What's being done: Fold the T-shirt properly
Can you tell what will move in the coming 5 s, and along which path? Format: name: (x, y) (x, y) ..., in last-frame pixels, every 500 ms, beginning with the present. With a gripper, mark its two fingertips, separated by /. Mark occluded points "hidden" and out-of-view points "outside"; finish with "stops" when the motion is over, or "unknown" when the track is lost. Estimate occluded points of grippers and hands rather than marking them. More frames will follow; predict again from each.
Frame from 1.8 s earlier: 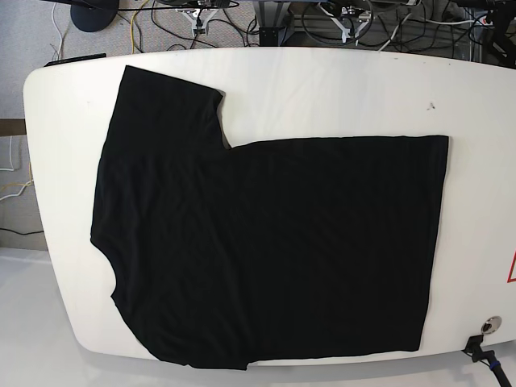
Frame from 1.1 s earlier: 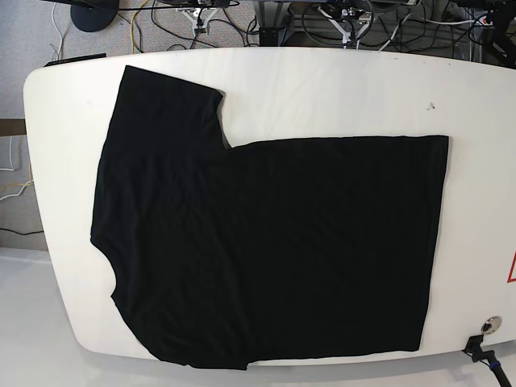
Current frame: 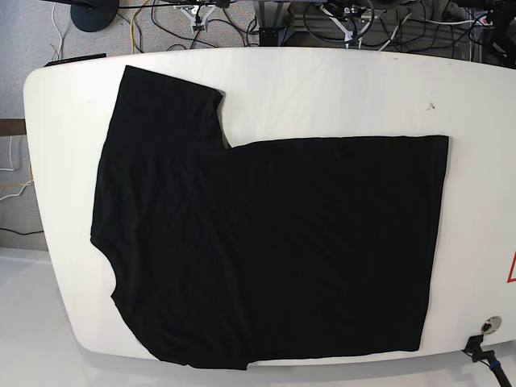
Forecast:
robot's left gripper: (344, 21)/(344, 21) (345, 21)/(345, 21) outside outside (396, 40)/(396, 40) (403, 94)/(403, 94) (392, 144)/(386, 140) (394, 144)/(385, 139) (395, 141)/(385, 136) (399, 140)/(385, 132) (401, 140)/(386, 131)
robot's right gripper: (205, 1)/(205, 1) outside outside outside (140, 5)/(139, 5) (109, 58)/(108, 58) (92, 80)/(92, 80) (82, 96)/(67, 94) (98, 98)/(81, 96) (116, 100)/(98, 99) (146, 101)/(127, 103)

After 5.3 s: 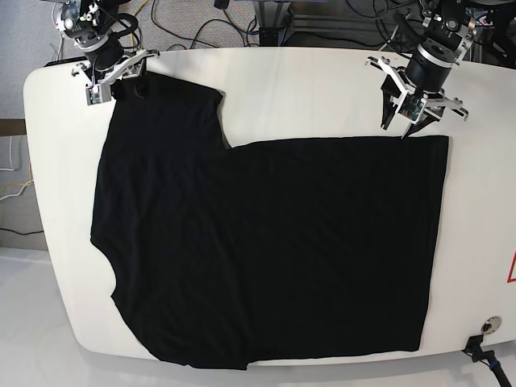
robot's left gripper: (401, 140)/(386, 132) (401, 140)/(386, 131) (404, 145)/(389, 137) (405, 145)/(389, 137) (405, 143)/(390, 136) (408, 150)/(390, 141) (427, 184)/(407, 173) (443, 177)/(427, 163) (510, 181)/(496, 176) outside/(505, 181) (500, 196)/(487, 193)
robot's right gripper: (143, 101)/(124, 103) (141, 100)/(123, 102) (145, 97)/(127, 100) (140, 104)/(123, 107) (139, 104)/(129, 105) (141, 104)/(140, 104) stops

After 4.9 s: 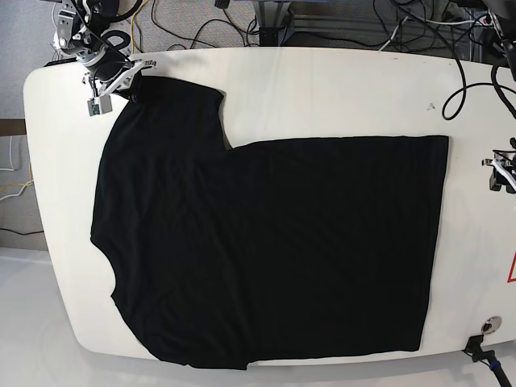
robot's left gripper: (506, 197)/(493, 195) (490, 204)/(477, 198) (485, 195)/(471, 188) (475, 186)/(463, 180) (476, 196)/(460, 189) (456, 208)/(439, 199) (435, 203)/(425, 197) (423, 200)/(416, 195) (444, 199)/(430, 192) (474, 191)/(457, 183) (470, 141)/(452, 137)
robot's right gripper: (143, 105)/(142, 105) (143, 107)/(142, 107) (144, 108)/(143, 108) (144, 108)/(143, 108) (144, 108)/(143, 109) (151, 112)/(150, 112) (155, 113)/(154, 113) (160, 117)/(159, 117) (160, 118)/(159, 118) (161, 121)/(160, 121) (161, 123)/(160, 123)

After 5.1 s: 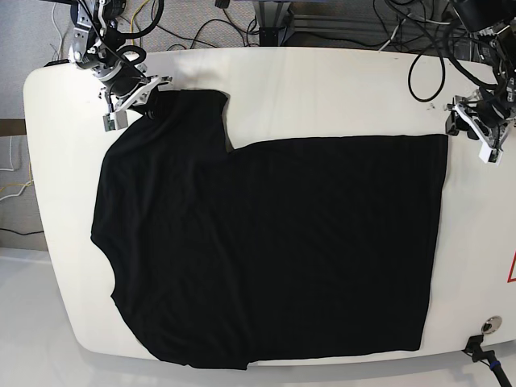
black T-shirt: (261, 235) (261, 235) (261, 235) (266, 227) (271, 220) (276, 213) (273, 213) (271, 229) (274, 239) (277, 247) (277, 250)
robot's left gripper: (467, 141)/(449, 138) (460, 144)/(442, 142) (449, 149)/(432, 146) (433, 152)/(431, 152) (434, 147)/(433, 147) (435, 118)/(434, 117) (445, 132)/(444, 132) (452, 190)/(451, 190) (441, 207)/(440, 207) (426, 231)/(425, 231) (449, 239)/(446, 239)
robot's right gripper: (161, 123)/(159, 123) (160, 123)/(159, 123) (160, 123)/(159, 123) (160, 123)/(159, 123) (160, 124)/(160, 124) (168, 84)/(167, 84) (144, 93)/(143, 93) (141, 155)/(140, 155) (134, 202)/(133, 202) (135, 231)/(135, 230) (137, 246)/(129, 245)

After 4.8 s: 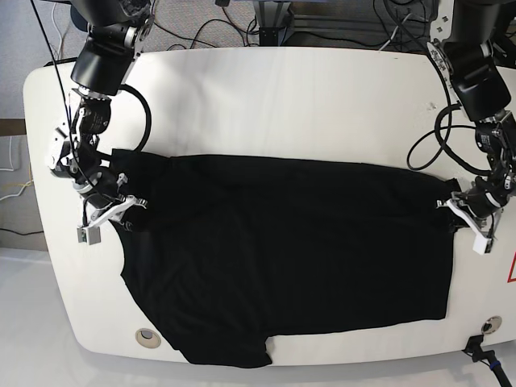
black T-shirt: (277, 249) (277, 251) (277, 250) (277, 250) (277, 250) (277, 250) (277, 249) (277, 250) (279, 247) (281, 200) (288, 161)
robot's left gripper: (443, 235)/(443, 235) (476, 246)/(457, 244) (478, 229)/(457, 220) (468, 213)/(447, 202) (464, 211)/(443, 200) (469, 201)/(449, 196) (467, 198)/(448, 194) (451, 194)/(432, 190) (442, 184)/(441, 184) (449, 131)/(447, 130) (466, 94)/(464, 93)
robot's right gripper: (140, 236)/(139, 236) (126, 257)/(97, 254) (113, 197)/(81, 200) (122, 176)/(94, 176) (139, 171)/(115, 171) (130, 170)/(128, 170) (131, 169)/(129, 169) (132, 169)/(129, 169) (132, 169)/(130, 169) (123, 118)/(120, 119) (121, 74)/(118, 75)

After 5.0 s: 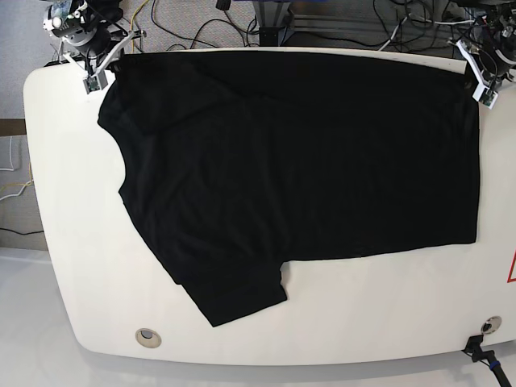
robot's left gripper: (466, 94)/(464, 93) (463, 88)/(460, 86) (503, 127)/(483, 116) (494, 217)/(474, 210) (479, 238)/(462, 236) (480, 233)/(463, 233) (488, 231)/(472, 231) (502, 230)/(485, 232) (481, 236)/(464, 239) (491, 221)/(474, 224) (487, 220)/(470, 223)
robot's right gripper: (121, 74)/(118, 75) (125, 71)/(119, 72) (127, 88)/(101, 93) (126, 187)/(99, 192) (157, 247)/(133, 250) (159, 268)/(138, 266) (172, 250)/(151, 248) (176, 250)/(161, 249) (175, 248)/(166, 247) (174, 244)/(165, 243) (175, 243)/(165, 243)

